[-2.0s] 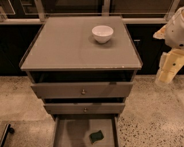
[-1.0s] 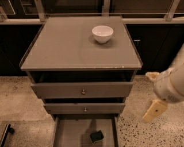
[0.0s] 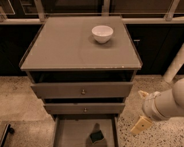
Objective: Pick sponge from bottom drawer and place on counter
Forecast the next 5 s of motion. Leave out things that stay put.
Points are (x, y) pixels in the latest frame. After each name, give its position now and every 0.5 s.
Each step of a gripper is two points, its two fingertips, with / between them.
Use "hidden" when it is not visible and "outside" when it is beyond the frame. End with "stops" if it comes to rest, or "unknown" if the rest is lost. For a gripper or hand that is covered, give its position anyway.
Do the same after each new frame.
robot gripper: (139, 92)/(131, 133) (140, 109)/(128, 143) (139, 117)/(125, 146) (137, 120)/(124, 146) (131, 118)/(118, 145) (123, 115)/(111, 142) (120, 114)/(108, 141) (119, 116)/(107, 143) (118, 117)/(105, 142) (116, 117)/(102, 141) (115, 119)/(101, 142)

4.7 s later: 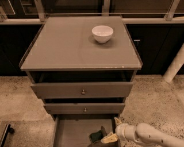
robot gripper: (115, 118)/(102, 141) (112, 120)/(99, 143) (105, 125)/(93, 146) (100, 128)/(88, 146) (100, 129)/(88, 146) (102, 127)/(90, 146) (102, 127)/(90, 145) (102, 127)/(90, 145) (102, 127)/(90, 144) (102, 127)/(90, 144) (101, 127)/(90, 143)

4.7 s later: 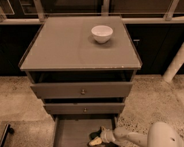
green and yellow sponge: (97, 137) (97, 136) (97, 136) (97, 136) (97, 136) (96, 137) (96, 138) (98, 137) (99, 133) (100, 126) (101, 123)
robot gripper: (101, 127)/(89, 144) (101, 127)/(90, 142) (101, 127)/(91, 139) (101, 127)/(92, 138) (101, 127)/(92, 138) (97, 130)/(95, 134) (97, 131)/(97, 134) (98, 130)/(98, 134) (99, 125)/(99, 129) (100, 118)/(101, 121) (100, 115)/(101, 118)

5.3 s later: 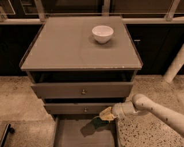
green and yellow sponge: (100, 122) (100, 119) (102, 116) (104, 112) (103, 110) (103, 98) (104, 88) (98, 73) (93, 59) stops
robot gripper: (100, 114)/(100, 117) (99, 111)/(99, 115) (101, 108)/(101, 112) (102, 104)/(102, 108) (101, 102)/(101, 106) (100, 89)/(100, 94) (99, 78)/(100, 84) (93, 63)/(94, 68) (87, 48)/(88, 53) (88, 49)/(90, 54) (90, 50)/(91, 54)

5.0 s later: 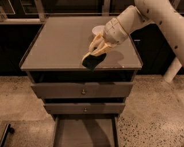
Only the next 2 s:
green and yellow sponge: (94, 60) (92, 58) (91, 51) (89, 50) (89, 50)
robot gripper: (90, 50)/(91, 54) (90, 46)/(90, 50) (90, 39)/(91, 44) (89, 39)/(90, 44) (89, 39)/(90, 44)

